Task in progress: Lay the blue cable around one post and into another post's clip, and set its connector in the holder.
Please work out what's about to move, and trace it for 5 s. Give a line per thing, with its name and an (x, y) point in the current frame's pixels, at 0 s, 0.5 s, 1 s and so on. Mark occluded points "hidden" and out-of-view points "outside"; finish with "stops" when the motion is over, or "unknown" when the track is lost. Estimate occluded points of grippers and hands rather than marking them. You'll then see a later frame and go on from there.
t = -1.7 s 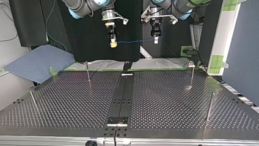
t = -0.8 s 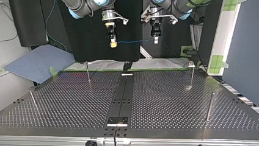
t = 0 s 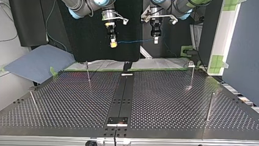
blue cable: (151, 40) (151, 40) (151, 40) (151, 38) (152, 37) (151, 40) (151, 47) (154, 54) (156, 61) (162, 67) (172, 73)
robot's left gripper: (156, 43) (156, 43) (156, 43) (157, 40) (157, 39) (157, 42) (161, 51) (170, 60) (184, 64) (199, 70) (219, 79)
robot's right gripper: (114, 44) (114, 44) (113, 44) (113, 43) (113, 39) (114, 43) (113, 51) (109, 60) (110, 65) (114, 71) (116, 76)

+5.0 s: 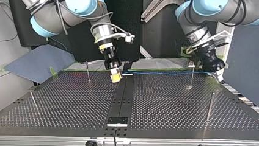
blue cable: (172, 73) (180, 84) (187, 90) (191, 94) (189, 97) (183, 99) (175, 101) (168, 99) (167, 98) (162, 97) (156, 91)
robot's left gripper: (219, 79) (234, 93) (246, 105) (258, 112) (251, 114) (240, 116) (227, 111) (222, 110) (220, 107) (217, 107) (217, 106)
robot's right gripper: (116, 76) (120, 83) (126, 87) (128, 91) (126, 94) (121, 98) (116, 98) (109, 91) (105, 85) (93, 81) (82, 73)

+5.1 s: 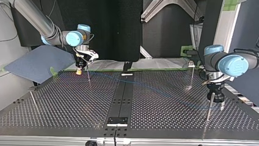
blue cable: (155, 90) (156, 84) (156, 79) (156, 76) (154, 78) (155, 79) (158, 78) (162, 77) (164, 78) stops
robot's left gripper: (217, 106) (217, 106) (217, 106) (217, 106) (216, 106) (216, 106) (214, 106) (217, 102) (216, 100) (218, 92) (222, 85)
robot's right gripper: (80, 70) (74, 57) (73, 44) (73, 44) (68, 44) (67, 47) (66, 54) (71, 55) stops

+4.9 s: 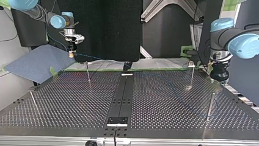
robot's left gripper: (220, 84) (234, 91) (243, 98) (236, 98) (219, 84) (218, 77) (223, 72) (223, 72) (223, 72) (216, 70) (187, 66)

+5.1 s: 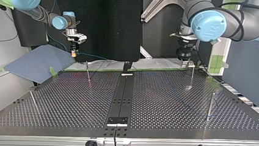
robot's left gripper: (182, 63) (168, 57) (150, 57) (135, 58) (124, 51) (122, 50) (121, 53) (123, 62) (127, 61) (128, 59) (130, 55)

